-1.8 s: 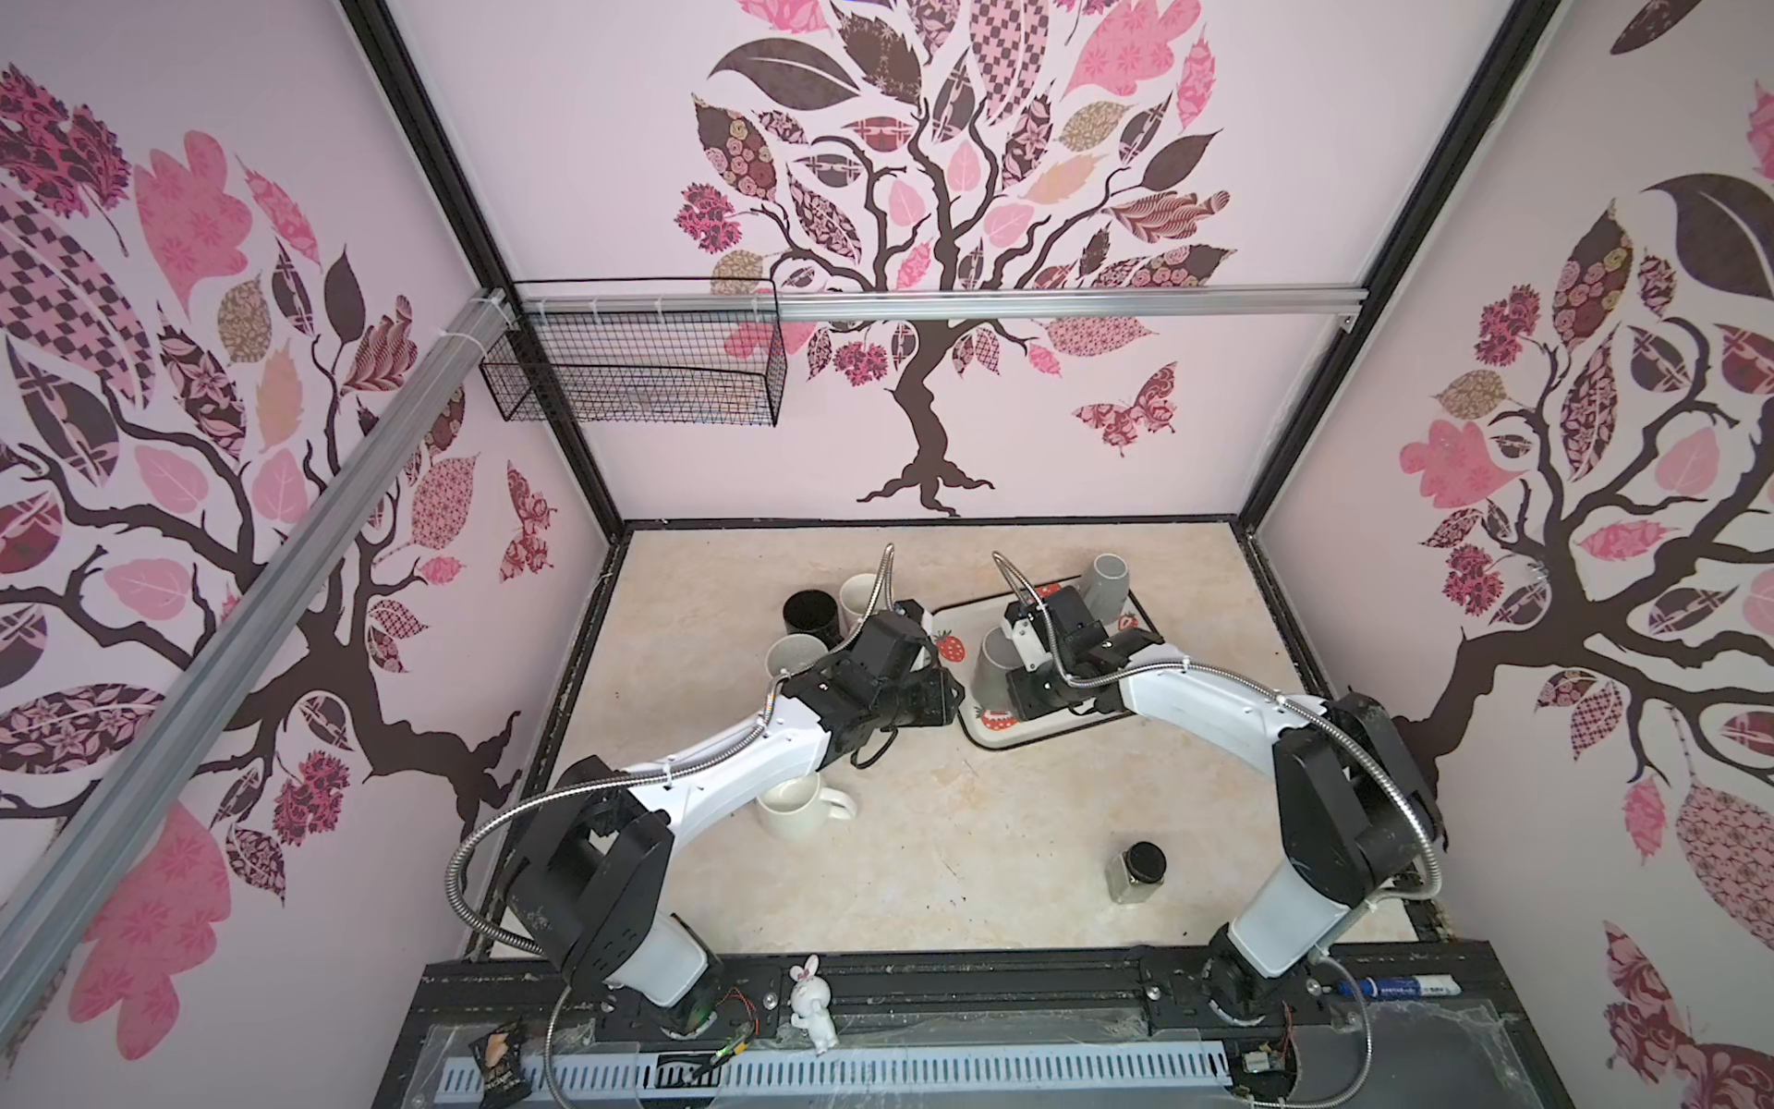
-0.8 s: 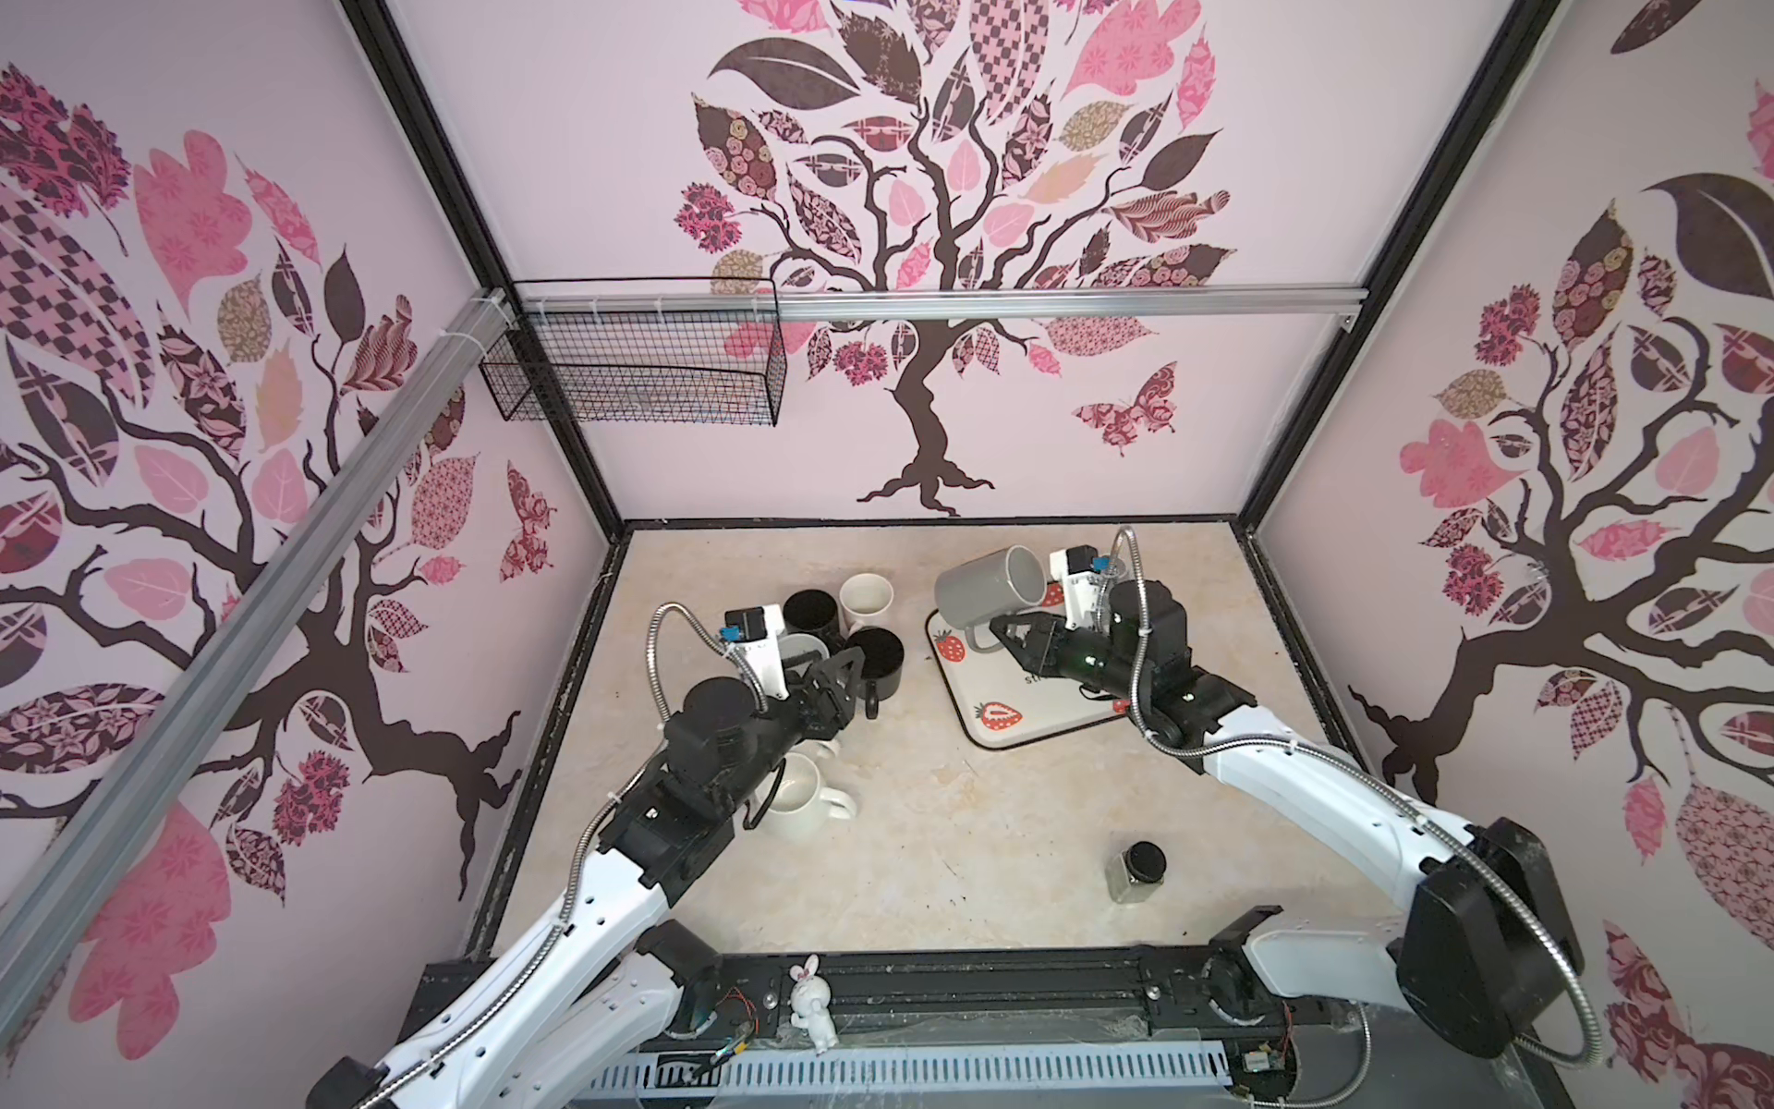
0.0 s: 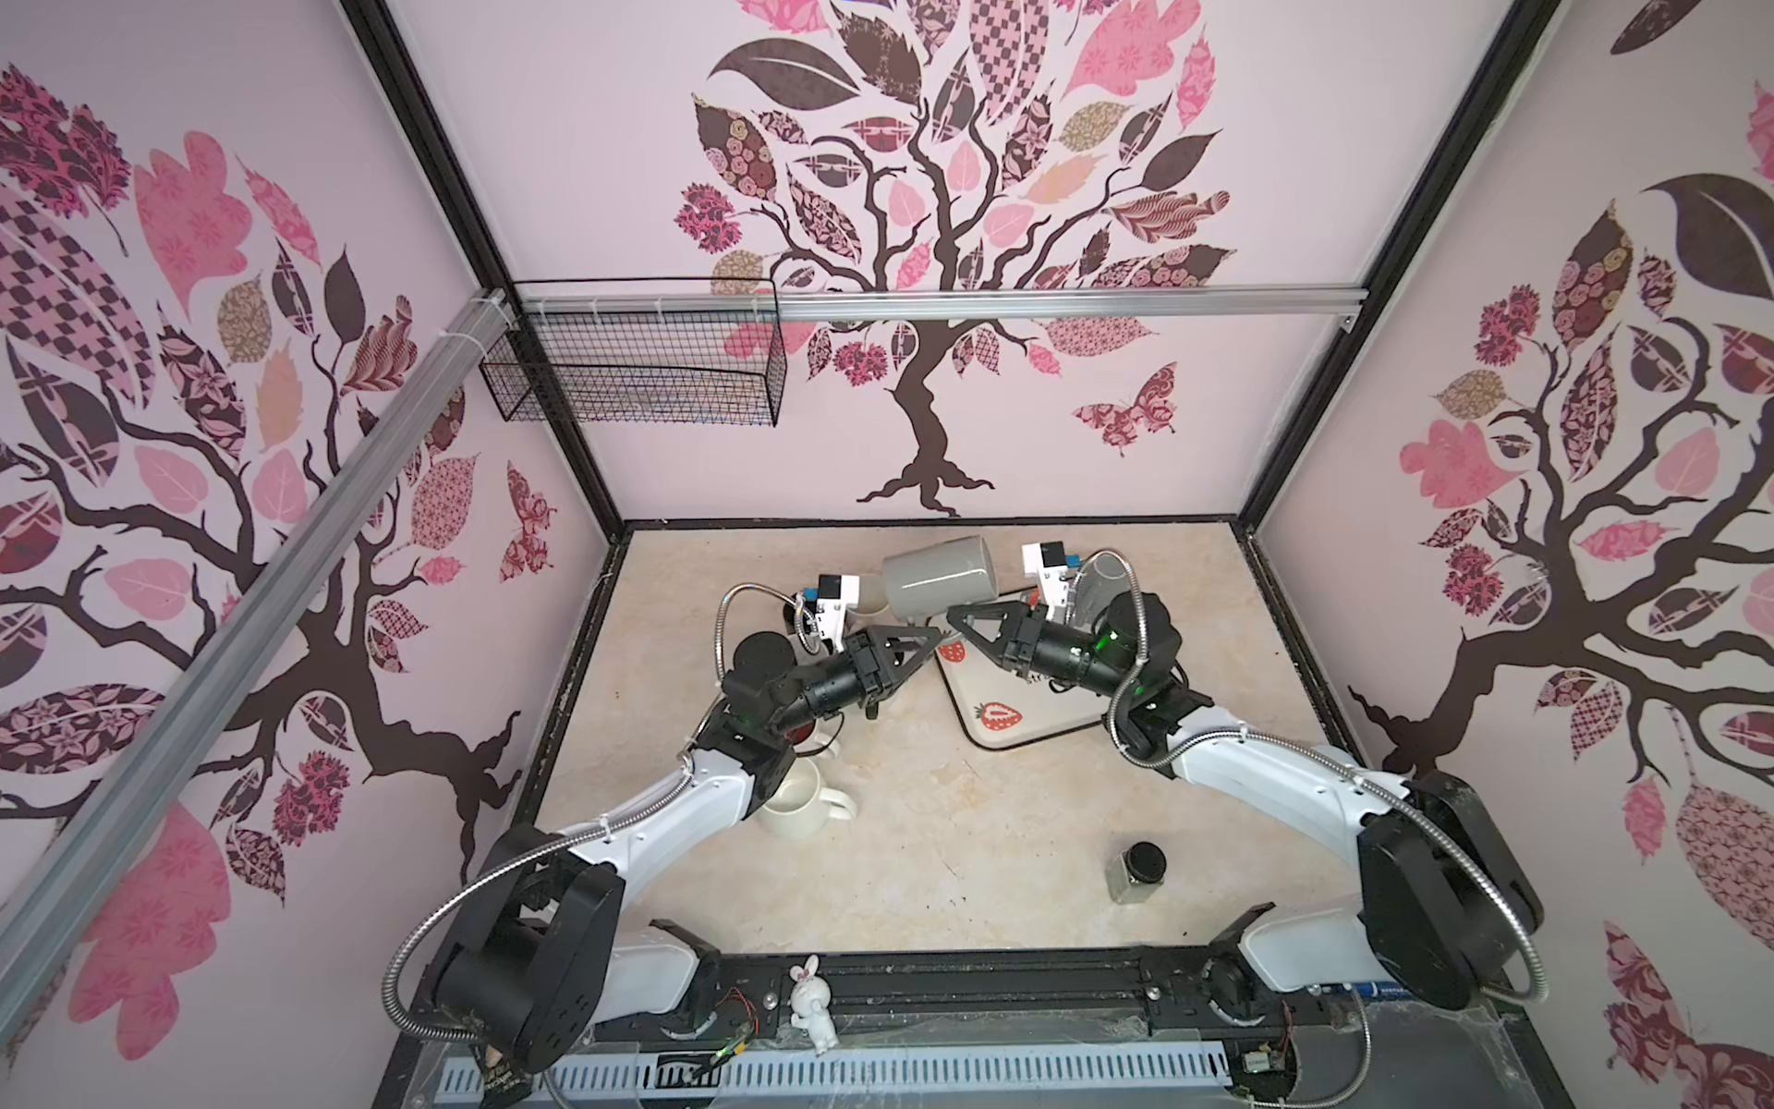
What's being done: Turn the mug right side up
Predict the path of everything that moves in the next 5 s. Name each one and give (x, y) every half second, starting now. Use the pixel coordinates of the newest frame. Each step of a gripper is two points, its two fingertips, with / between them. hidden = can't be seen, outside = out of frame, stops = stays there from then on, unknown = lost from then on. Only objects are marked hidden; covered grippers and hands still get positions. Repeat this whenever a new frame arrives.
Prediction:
dark gray mug: (940, 579) (940, 590) (904, 665) (894, 723) hidden hidden hidden hidden hidden hidden hidden
left gripper: (934, 646)/(937, 627) (937, 638)/(937, 627) (909, 701)/(904, 690) (912, 771)/(899, 762) (930, 765)/(909, 759) (931, 753)/(912, 751) (930, 748)/(911, 749) (937, 744)/(907, 747) (940, 735)/(910, 738) (936, 724)/(906, 726) (907, 714)/(879, 711)
right gripper: (948, 621)/(948, 610) (945, 631)/(945, 620) (948, 674)/(951, 660) (997, 669)/(1004, 655) (1011, 679)/(1019, 668) (1013, 685)/(1021, 671) (1018, 684)/(1026, 673) (1019, 683)/(1028, 671) (1012, 690)/(1021, 679) (998, 705)/(1006, 691) (1025, 670)/(1033, 655)

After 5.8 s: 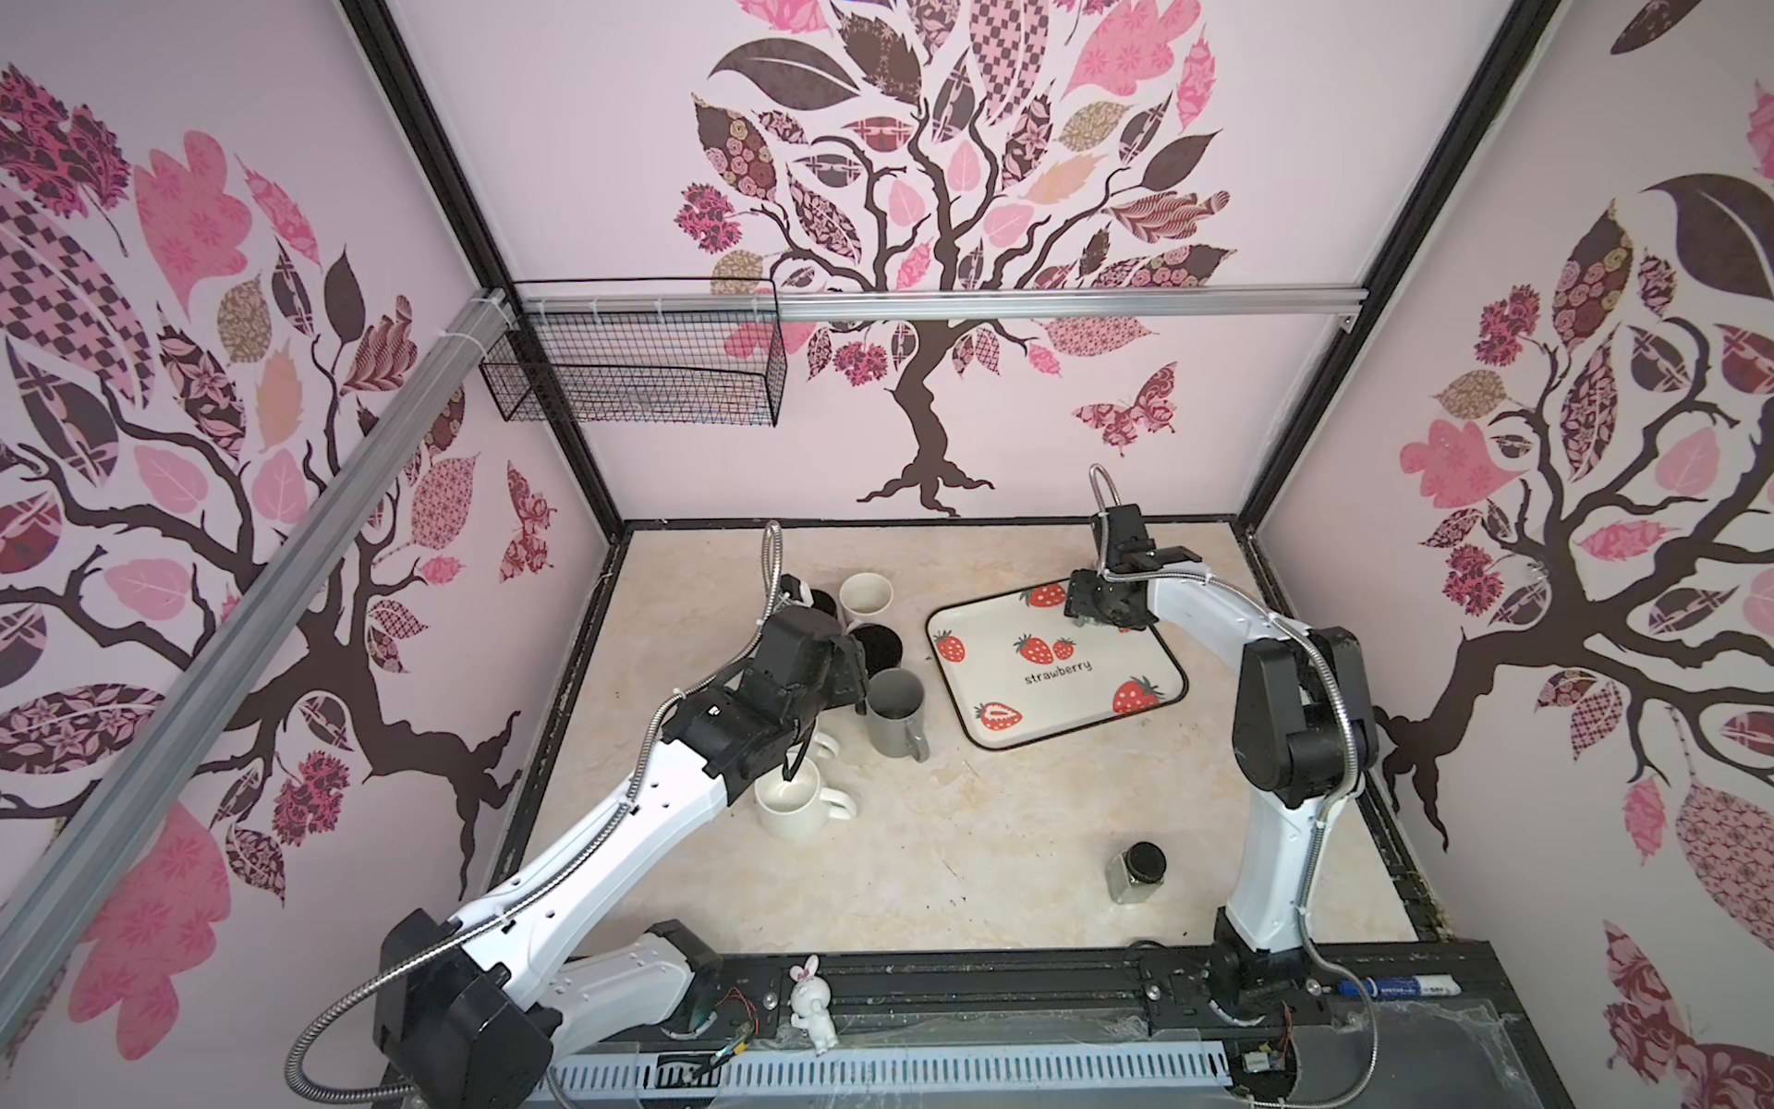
blue-gray mug with white interior: (1103, 588) (1103, 588) (1103, 588) (1062, 628) (1035, 635) (1021, 601) (1002, 586) (993, 583) (987, 586) (970, 619) (934, 698)
left gripper: (859, 699)/(834, 688) (854, 704)/(829, 693) (851, 707)/(826, 696) (860, 705)/(840, 689) (878, 703)/(866, 679) (912, 688)/(914, 659) (947, 660)/(957, 636) (971, 647)/(979, 627) (978, 640)/(984, 624) (971, 667)/(972, 656) (944, 747)/(941, 736)
right gripper: (1067, 613)/(1075, 596) (1073, 613)/(1081, 602) (1075, 618)/(1084, 607) (1060, 662)/(1063, 649) (1045, 672)/(1046, 659) (1026, 639)/(1028, 628) (1003, 623)/(1006, 612) (993, 622)/(996, 611) (988, 627)/(991, 613) (990, 649)/(994, 631) (998, 692)/(1005, 677)

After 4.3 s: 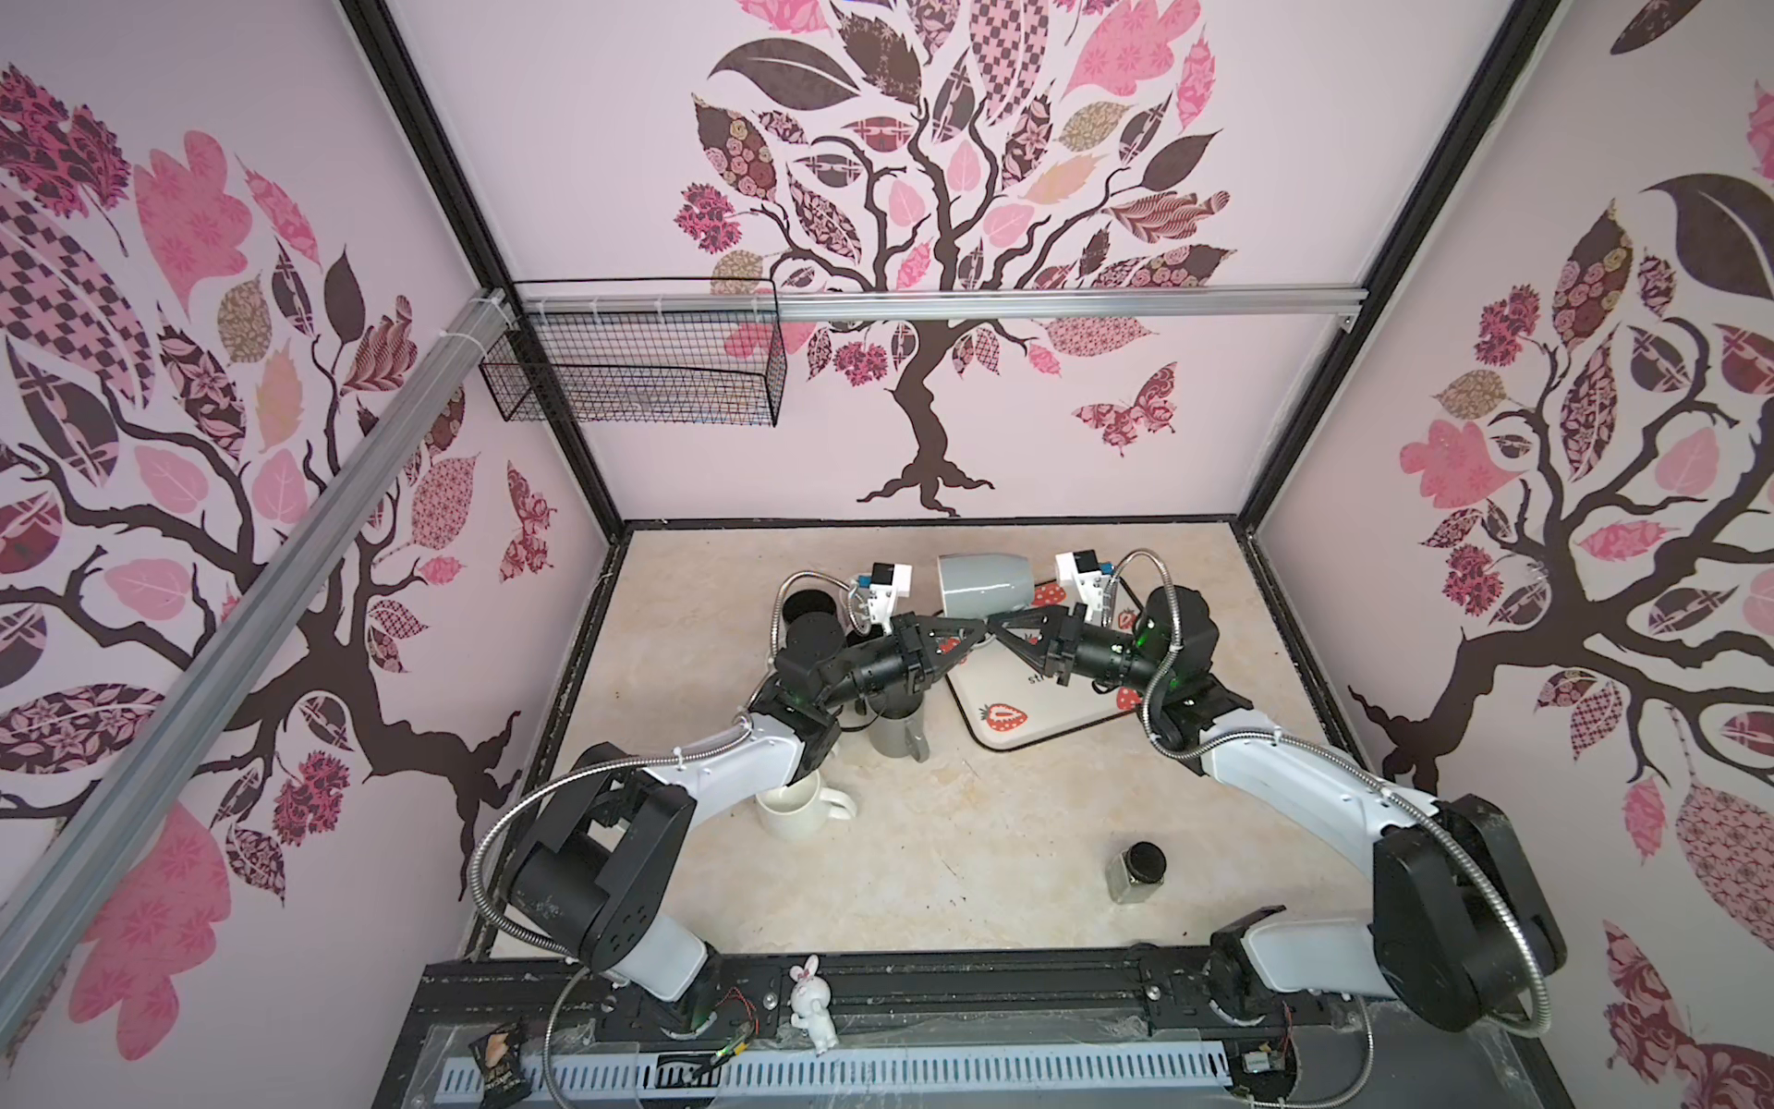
blue-gray mug with white interior: (984, 588) (948, 667) (912, 746) (870, 774) hidden hidden hidden (890, 768) stops
left gripper: (981, 635)/(984, 624) (955, 715)/(954, 704) (929, 796)/(923, 785) (918, 829)/(904, 818) (912, 818)/(895, 812) (912, 808)/(892, 808) (915, 792)/(883, 791) (871, 729)/(847, 716) (807, 653)/(795, 617) (721, 682)/(708, 637) (710, 691)/(695, 648)
right gripper: (987, 632)/(990, 613) (995, 675)/(1001, 658) (1003, 718)/(1012, 704) (1006, 721)/(1015, 710) (1012, 726)/(1020, 713) (1018, 724)/(1026, 710) (1026, 715)/(1034, 704) (1060, 679)/(1070, 659) (1121, 665)/(1122, 618) (1148, 695)/(1162, 653) (1142, 700)/(1151, 653)

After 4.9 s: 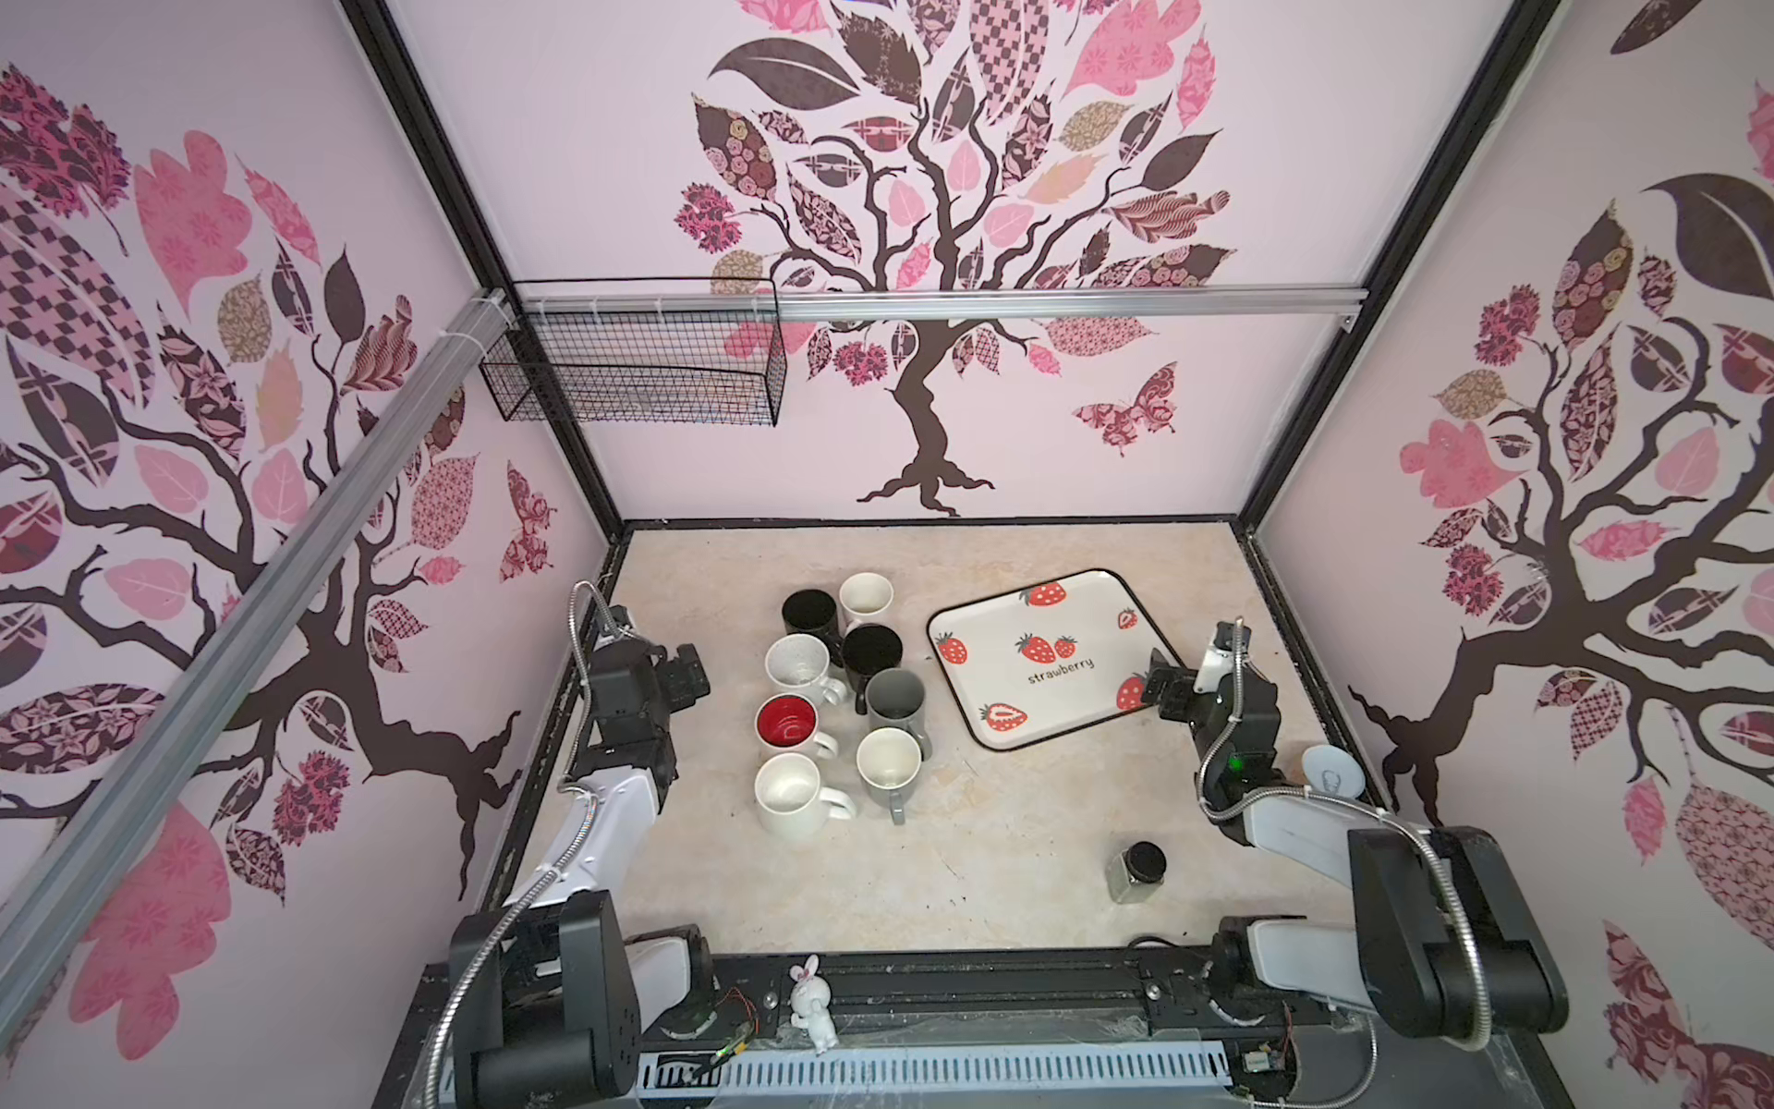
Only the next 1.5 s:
left gripper: (707, 690)/(693, 646) (721, 696)/(701, 654) (732, 699)/(715, 652) (754, 707)/(740, 660)

